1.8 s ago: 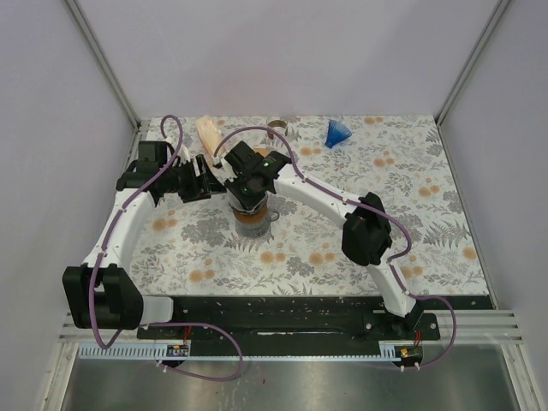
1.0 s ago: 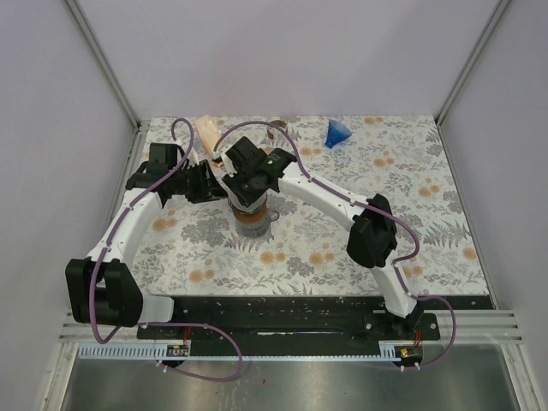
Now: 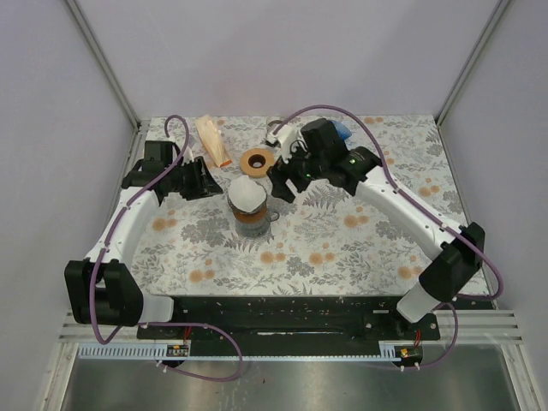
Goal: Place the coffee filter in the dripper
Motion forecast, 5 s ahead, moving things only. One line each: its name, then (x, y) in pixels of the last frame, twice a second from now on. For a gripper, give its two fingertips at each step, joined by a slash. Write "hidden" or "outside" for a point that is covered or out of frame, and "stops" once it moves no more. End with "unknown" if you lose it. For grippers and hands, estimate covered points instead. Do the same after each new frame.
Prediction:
glass carafe with brown collar: (253, 220) (253, 220) (253, 220) (252, 213) (255, 213) (262, 212) (284, 198) (302, 191) (310, 188) stops
clear dripper with white filter: (247, 196) (247, 196) (247, 196) (250, 183) (251, 185) (255, 186) (278, 172) (301, 166) (312, 162) stops
robot's left gripper: (213, 193)/(222, 190) (207, 190)/(217, 187) (206, 190)/(217, 187) stops
robot's right gripper: (272, 195)/(285, 175) (275, 214)/(281, 197) (271, 216)/(275, 205) (273, 216)/(274, 212) (273, 216)/(274, 212) (285, 210)/(286, 206) (306, 201)/(309, 198) (325, 198)/(328, 195) (327, 201)/(338, 192) (328, 204)/(344, 193) (328, 196)/(347, 184)

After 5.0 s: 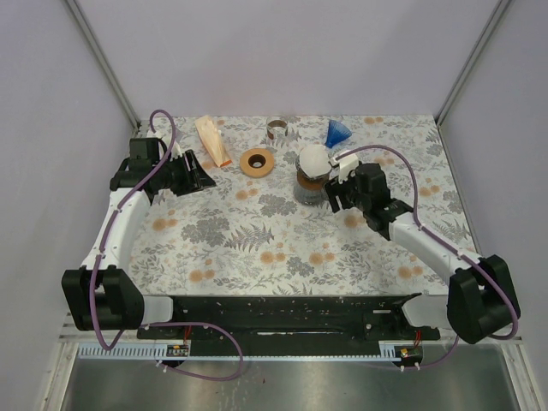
glass beaker with brown band: (277, 132) (277, 132) (277, 132) (277, 132) (277, 132) (276, 133) (256, 115) (242, 159) (245, 218) stops
robot's left gripper: (204, 187)/(215, 183) (202, 185)/(216, 180) (218, 130)/(244, 131) (244, 114)/(267, 112) (259, 124)/(271, 123) (265, 122)/(266, 122) (249, 102)/(250, 102) (235, 163)/(236, 163) (241, 202)/(241, 202) (240, 194)/(252, 203) (237, 144)/(257, 151)
robot's right gripper: (328, 195)/(347, 183) (330, 137)/(354, 125) (322, 137)/(349, 128) (334, 143)/(363, 136) (335, 152)/(363, 143) (336, 152)/(364, 142) (336, 151)/(364, 141) (330, 156)/(358, 147) (329, 157)/(356, 149) stops

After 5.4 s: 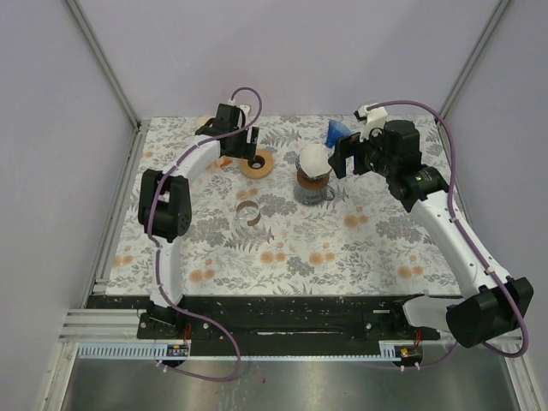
wooden ring holder: (256, 164) (256, 164) (257, 164) (252, 161) (242, 163) (251, 198) (248, 203) stops
robot's left gripper: (232, 153)/(253, 156) (236, 158)/(252, 160) (244, 162)/(250, 163) (238, 143)/(248, 144) (228, 161)/(238, 165) (239, 190)/(248, 194) (235, 194)/(244, 199) (232, 191)/(248, 200) (224, 172)/(245, 184) (191, 172)/(215, 177) (197, 178)/(219, 180)
robot's right gripper: (330, 160)/(357, 149) (331, 161)/(357, 149) (330, 163)/(356, 151) (333, 159)/(361, 147) (332, 161)/(358, 149) (332, 171)/(358, 161) (331, 174)/(357, 165) (331, 173)/(357, 164) (334, 112)/(363, 113) (356, 85)/(372, 97) (337, 109)/(348, 117)

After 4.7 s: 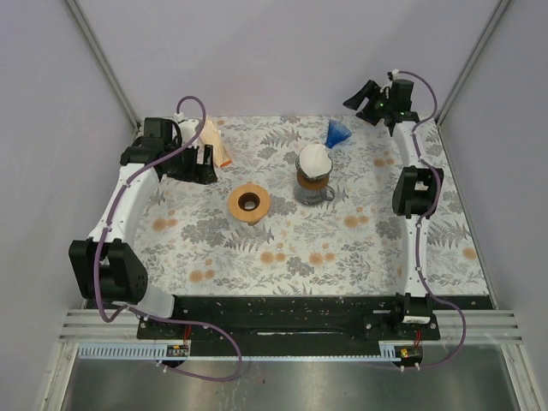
blue cone dripper: (337, 133) (334, 135) (335, 133) (323, 113) (273, 119) (247, 174) (243, 188) (245, 190) hidden (246, 191) (246, 191)
robot's left gripper: (194, 175)/(216, 179) (198, 177)/(219, 180) (199, 176)/(220, 179) (194, 172)/(216, 175) (179, 160)/(204, 164) (176, 168)/(200, 170) (176, 170)/(200, 172) (177, 170)/(200, 172) (180, 169)/(203, 171) (213, 184)/(225, 183) (227, 193)/(235, 191)
robot's right gripper: (343, 103)/(355, 113) (332, 115)/(342, 122) (323, 135)/(324, 135) (343, 90)/(344, 89) (260, 148)/(259, 146) (252, 191)/(251, 191) (249, 205)/(249, 204) (252, 215)/(240, 196) (246, 205)/(237, 170) (249, 171)/(266, 161) (257, 182)/(262, 180)

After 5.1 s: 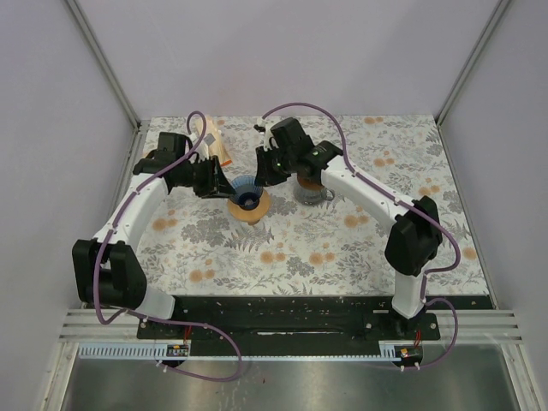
robot's left gripper: (231, 195)/(236, 193) (234, 196)/(234, 196) (234, 195)/(234, 195) (234, 193)/(234, 193) (231, 191)/(236, 189) (223, 180)/(233, 179) (200, 147)/(214, 146) (203, 139)/(208, 139) (205, 139)/(210, 139) (207, 144)/(211, 144) (209, 144)/(209, 144)
robot's right gripper: (257, 183)/(258, 182) (255, 182)/(255, 182) (256, 182)/(256, 182) (257, 183)/(257, 183) (258, 184)/(261, 183) (256, 182)/(265, 179) (263, 170)/(274, 166) (277, 168)/(290, 162) (280, 166)/(293, 160) stops

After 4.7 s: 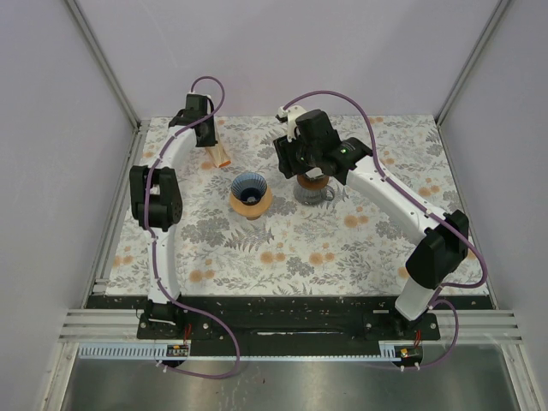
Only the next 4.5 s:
robot's left gripper: (208, 144)/(210, 144) (209, 145)/(209, 145) (208, 147)/(208, 147) (208, 147)/(213, 147) (203, 147)/(207, 146) (206, 155)/(210, 155) (208, 154)/(208, 154) (208, 156)/(208, 156) (204, 149)/(204, 149) (197, 136)/(197, 136)

